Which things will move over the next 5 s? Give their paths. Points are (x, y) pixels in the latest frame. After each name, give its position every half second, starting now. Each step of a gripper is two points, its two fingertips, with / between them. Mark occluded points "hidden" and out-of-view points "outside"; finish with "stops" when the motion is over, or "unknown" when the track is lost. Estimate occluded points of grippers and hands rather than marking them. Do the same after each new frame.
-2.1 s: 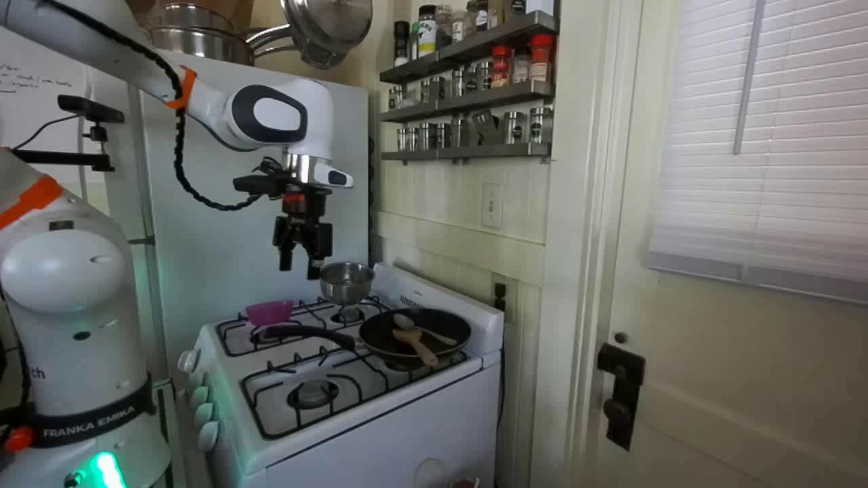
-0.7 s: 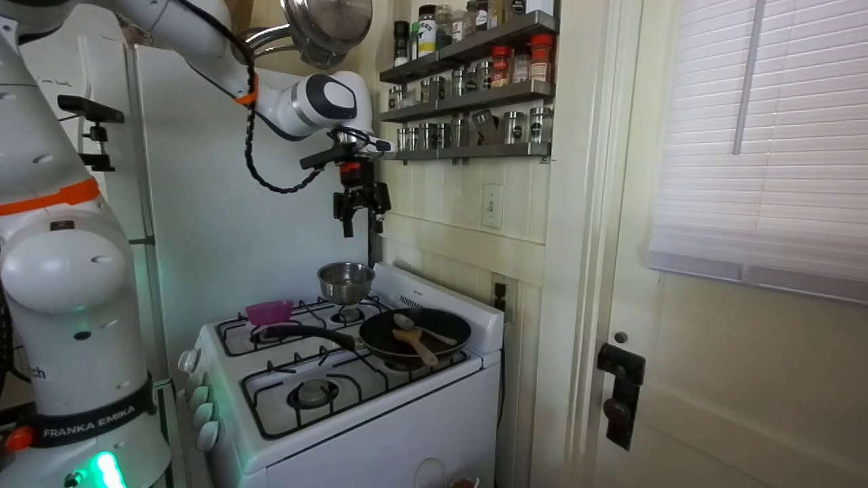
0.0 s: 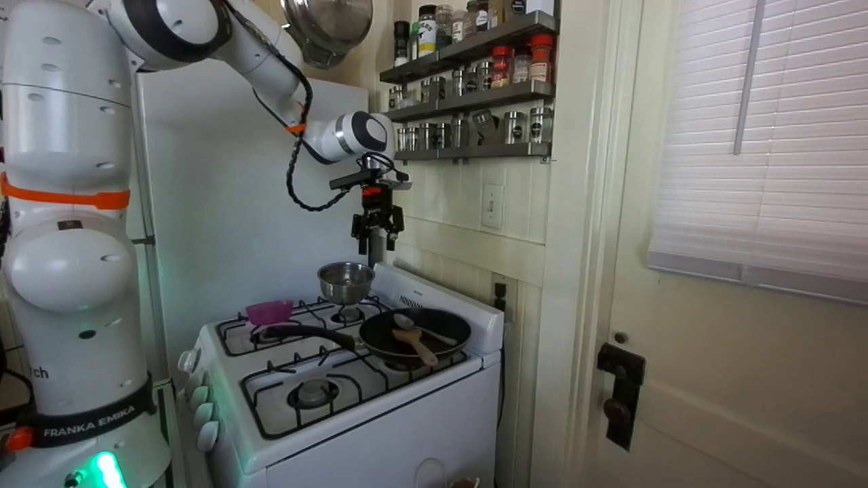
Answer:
gripper: (391, 250)/(365, 254) (389, 257)/(364, 260) (386, 273)/(365, 277) (393, 290)/(375, 295) (398, 287)/(379, 292) (404, 295)/(386, 299) (405, 304)/(386, 306) (399, 307)/(381, 307) (397, 312)/(379, 312) (391, 317)/(375, 316) (386, 311)/(373, 311)

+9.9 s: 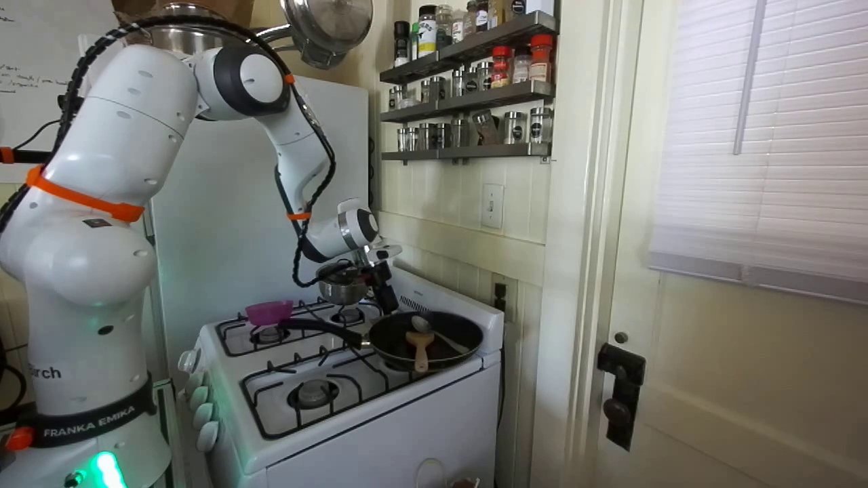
spice jar with black lid: hidden hidden hidden hidden hidden (373, 298) (368, 293) (370, 280) (376, 265) (393, 218) (399, 175)
gripper: (398, 322)/(390, 318) (402, 321)/(392, 317) (402, 326)/(392, 322) (399, 326)/(393, 323) (397, 316)/(390, 315) (392, 298)/(386, 298) (387, 288)/(381, 290) (386, 269)/(382, 275) (389, 259)/(386, 265) (406, 202)/(405, 212) (404, 156)/(402, 167)

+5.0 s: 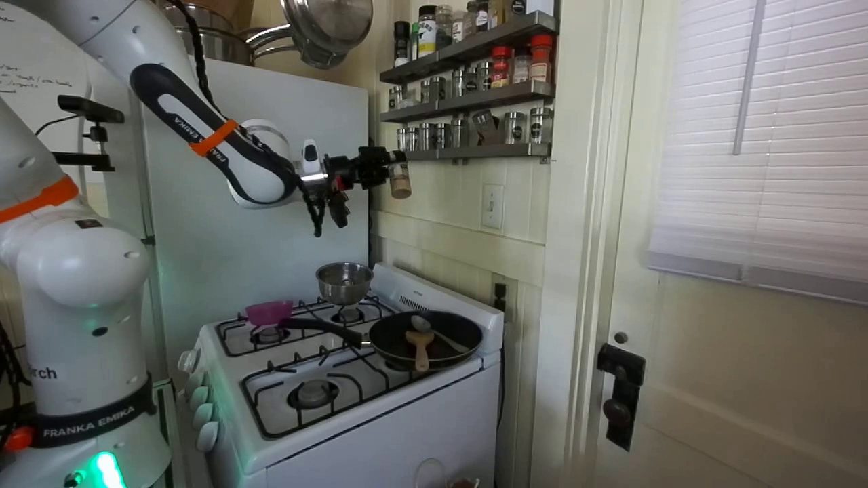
spice jar with black lid: (399, 175) (383, 160) (377, 156) (369, 136) (357, 106) (362, 103) (389, 91) (408, 98) (419, 110) (426, 116) (437, 120)
gripper: (404, 156)/(402, 167) (383, 142)/(379, 150) (379, 139)/(374, 145) (372, 120)/(365, 123) (361, 90)/(353, 91) (365, 87)/(357, 89) (396, 73)/(388, 73) (418, 78)/(409, 76) (432, 100)/(424, 97) (434, 101)/(426, 98) (448, 110)/(440, 109)

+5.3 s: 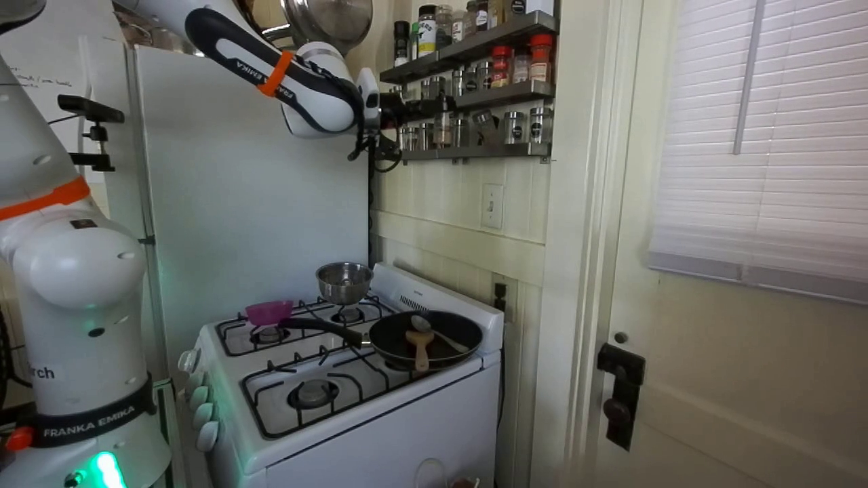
gripper: (454, 105)/(446, 107) (456, 103)/(447, 107) (434, 94)/(426, 97) (443, 110)/(436, 110) (446, 102)/(438, 102) (446, 97)/(439, 98) (451, 106)/(444, 106) (452, 106)/(445, 107) (454, 107)/(447, 108) (458, 108)/(450, 108) (461, 110)/(454, 110)

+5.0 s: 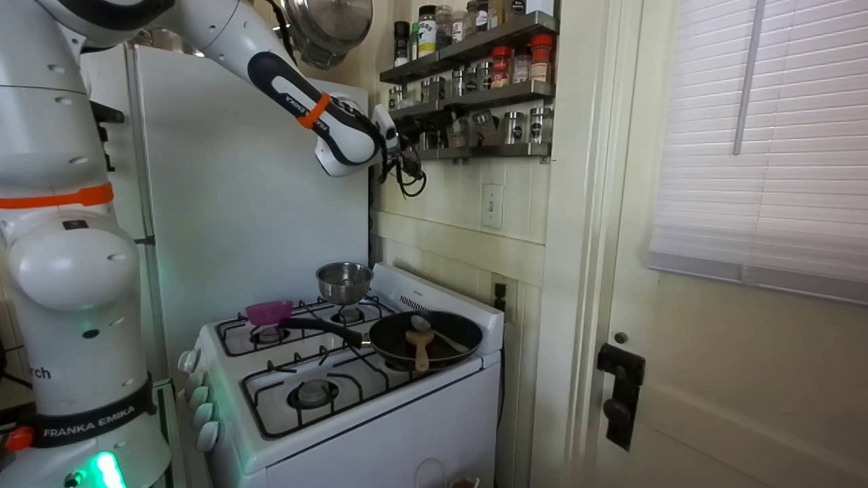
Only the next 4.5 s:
spice jar with black lid: (456, 127) (454, 127) (452, 125) (446, 122) (443, 119) (432, 117) (422, 117) (424, 115) (435, 115) (448, 117)
gripper: (461, 110)/(454, 110) (459, 111)/(451, 111) (449, 113)/(441, 113) (449, 106)/(443, 107) (442, 100)/(436, 101) (426, 100)/(420, 101) (421, 101)/(415, 102) (424, 98)/(418, 100) (432, 94)/(426, 96) (452, 102)/(446, 103)

